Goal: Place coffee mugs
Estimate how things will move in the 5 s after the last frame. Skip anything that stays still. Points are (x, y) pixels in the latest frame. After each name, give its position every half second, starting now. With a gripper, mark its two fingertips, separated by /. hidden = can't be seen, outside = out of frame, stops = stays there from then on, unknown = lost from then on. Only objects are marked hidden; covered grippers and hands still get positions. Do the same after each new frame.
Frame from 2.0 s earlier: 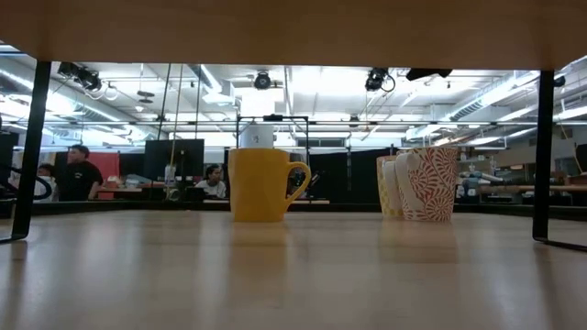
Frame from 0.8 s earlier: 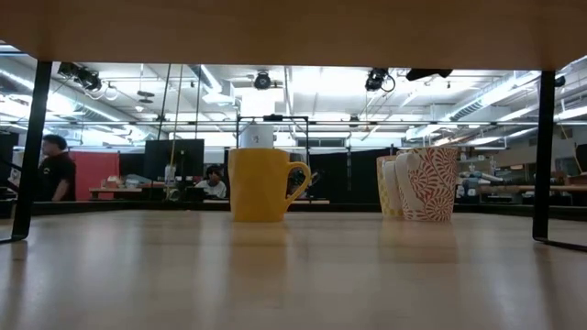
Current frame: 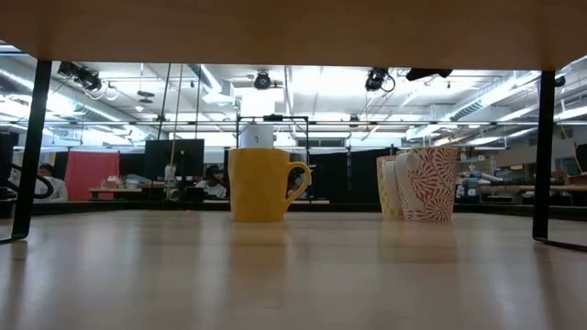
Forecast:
left gripper: outside outside outside outside outside outside outside outside (216, 98)/(225, 90) (215, 121)/(224, 114) (222, 144)/(232, 137)

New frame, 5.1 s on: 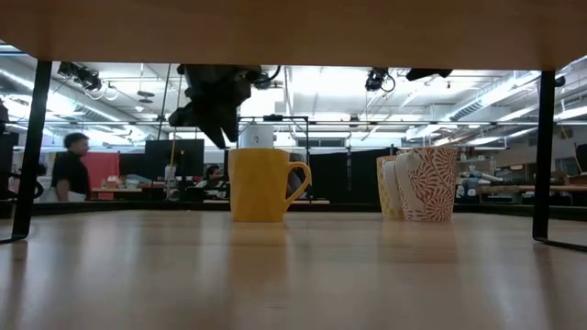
solid yellow mug: (263, 184) (264, 184) (260, 184) (255, 182) (255, 172) (261, 154) (269, 128) (280, 81) hidden hidden hidden
left gripper: (223, 148)/(234, 142) (234, 169)/(245, 161) (232, 176)/(244, 168) (233, 178)/(243, 172) (239, 169)/(244, 164) (247, 153)/(252, 148) (256, 128)/(260, 123) (267, 81)/(271, 75) outside outside outside

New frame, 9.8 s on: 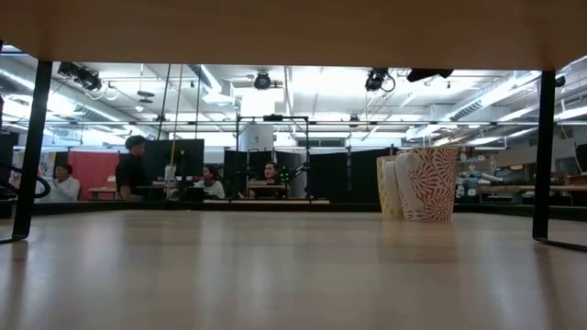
right gripper: (410, 81)/(406, 76) (410, 81)/(406, 76) (411, 81)/(407, 76) (409, 81)/(405, 76) (407, 81)/(404, 76) (404, 86)/(399, 82) (398, 101)/(391, 96) (392, 120)/(384, 115) (393, 152)/(383, 146) (402, 171)/(390, 165) (415, 181)/(404, 176)

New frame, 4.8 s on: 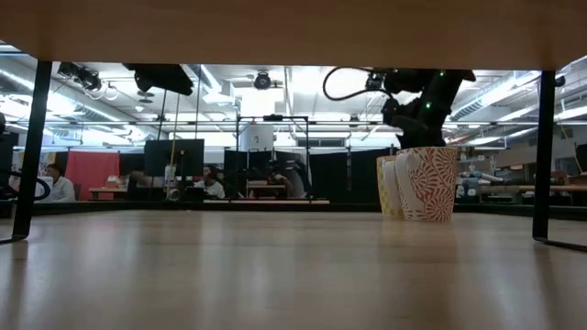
yellow and white patterned mug: (402, 187) (406, 187) (392, 175) (363, 118) (338, 69) hidden hidden hidden hidden hidden hidden
right gripper: (412, 180)/(399, 174) (419, 183)/(411, 179) (404, 174)/(399, 170) (375, 119)/(370, 116) (350, 72)/(346, 68) outside outside outside outside outside outside

